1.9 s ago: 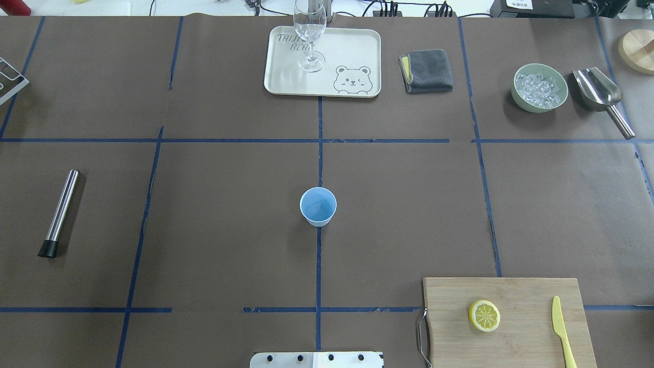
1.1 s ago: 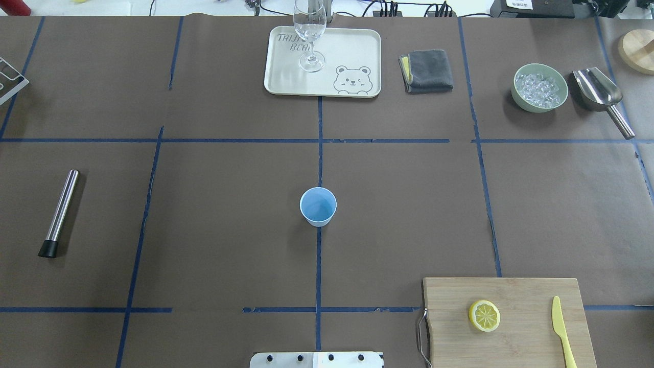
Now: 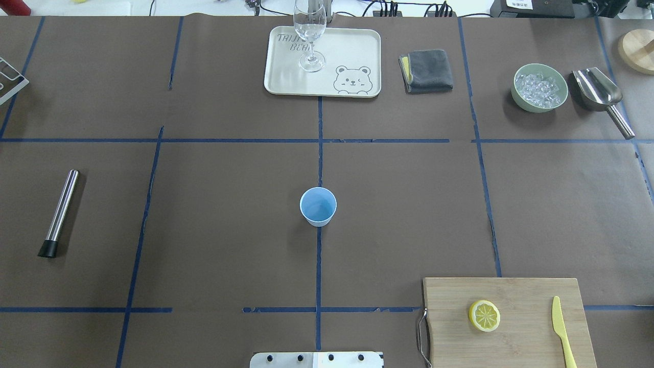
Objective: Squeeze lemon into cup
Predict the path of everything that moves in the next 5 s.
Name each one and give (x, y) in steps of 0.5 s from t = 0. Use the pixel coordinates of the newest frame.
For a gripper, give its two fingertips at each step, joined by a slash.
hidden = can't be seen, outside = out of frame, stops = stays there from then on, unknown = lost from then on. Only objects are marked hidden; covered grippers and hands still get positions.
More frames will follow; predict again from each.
robot's right gripper: outside outside outside outside outside (577, 171)/(617, 159) (486, 243)/(527, 232) (449, 299)/(490, 293) (464, 306)/(506, 300) (466, 309)/(507, 303) (466, 313)/(505, 307)

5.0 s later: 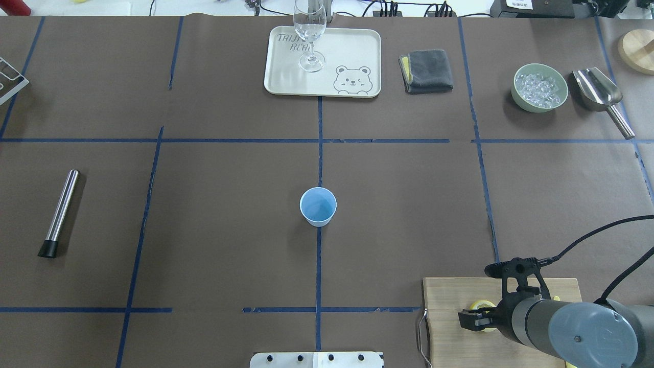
lemon slice: (484, 316) (484, 316) (482, 316) (478, 316) (477, 315) (476, 313) (470, 303) (442, 278) (405, 249) (369, 220) (332, 195)
lemon slice: (484, 316) (484, 316) (482, 316) (478, 316) (477, 315) (476, 313) (470, 303) (442, 278) (405, 249) (369, 220) (332, 196)
lemon slice: (483, 316) (483, 316) (482, 316) (478, 316) (477, 315) (476, 313) (470, 304) (444, 297) (411, 292) (379, 286) (379, 286)
lemon slice: (482, 315) (482, 315) (481, 315) (478, 316) (477, 315) (476, 313) (470, 304) hidden hidden hidden hidden
robot's right gripper: (466, 313)/(505, 307) (466, 314)/(504, 308) (460, 313)/(496, 307) (459, 311)/(489, 306) (462, 309)/(488, 305) (458, 306)/(484, 302) (455, 298)/(482, 295) (429, 285)/(448, 284) (391, 244)/(410, 245) (344, 192)/(363, 194) (316, 173)/(332, 175)

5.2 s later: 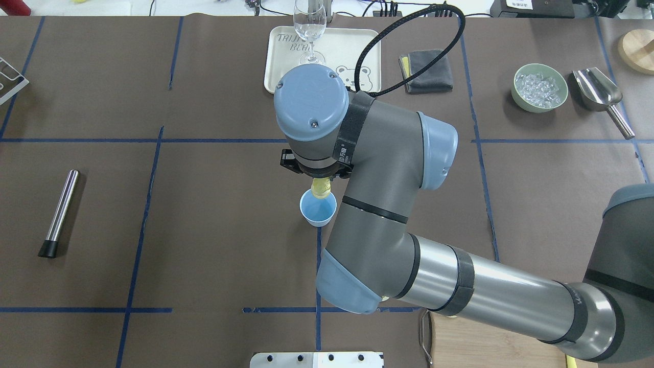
lemon slice: (321, 187) (319, 210) stops
lemon slice: (321, 188) (319, 211) (318, 226) (316, 258) stops
robot's left gripper: outside outside outside outside outside outside outside outside (22, 117)/(56, 126) (40, 153)/(71, 157) (47, 169)/(75, 173)
robot's right gripper: (318, 179)/(329, 180) (316, 197)/(326, 198) (303, 199)/(339, 201) (300, 196)/(344, 198) (332, 173)/(377, 168) (418, 137)/(461, 124) (536, 138)/(579, 127) (644, 149)/outside outside outside outside

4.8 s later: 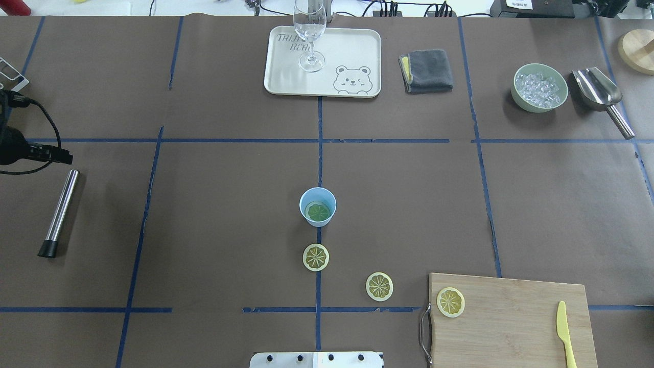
steel muddler with black tip: (59, 214) (59, 214) (59, 214) (59, 214) (58, 214) (62, 210) (80, 182) (146, 100) (204, 76) (259, 109) (313, 152)
robot's left gripper: (44, 164)/(72, 167) (49, 171)/(77, 175) (55, 177)/(82, 182) (61, 181)/(84, 185) (67, 182)/(80, 184) (72, 178)/(83, 180) (94, 147)/(104, 151) (155, 63)/(166, 69) (208, 30)/(219, 38) (297, 73)/(307, 83) (320, 123)/(328, 136)

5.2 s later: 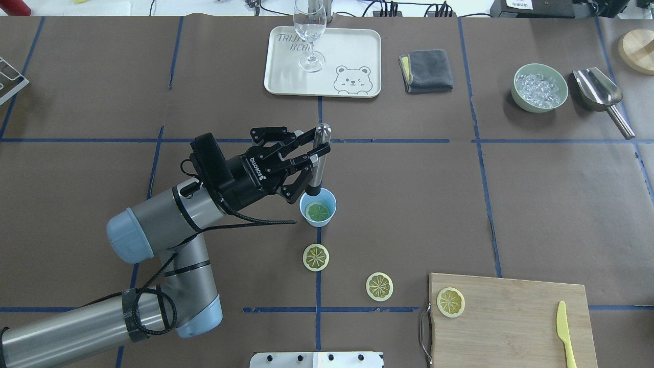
steel muddler with black tip: (318, 160) (319, 180) (319, 194) (326, 188) (325, 144) (319, 100) (266, 89) (166, 85) (121, 112) (110, 154) (99, 195)
robot's left gripper: (324, 133)/(332, 145) (325, 153)/(333, 166) (327, 173)/(334, 185) (333, 160)/(341, 172) (329, 115)/(338, 128) (330, 68)/(342, 81) (266, 48)/(275, 60) (174, 43)/(185, 53) (90, 90)/(102, 98) (69, 129)/(82, 132) (92, 167)/(104, 168)

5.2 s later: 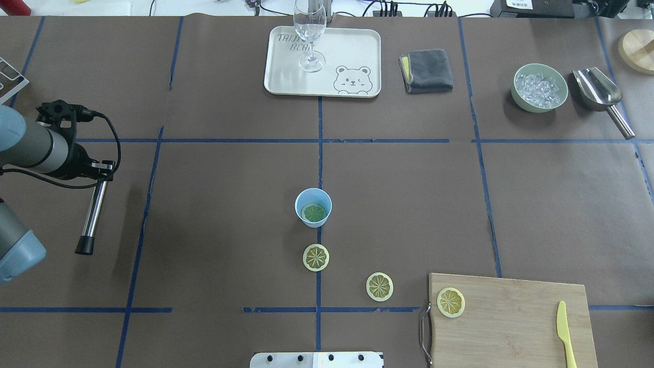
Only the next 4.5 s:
steel muddler with black tip: (96, 209) (104, 213) (113, 218) stops
robot's left gripper: (100, 176)/(111, 177) (122, 188)/(133, 188) (126, 187)/(138, 188) (119, 186)/(139, 188) (80, 144)/(117, 156) outside/(13, 118) outside outside stops

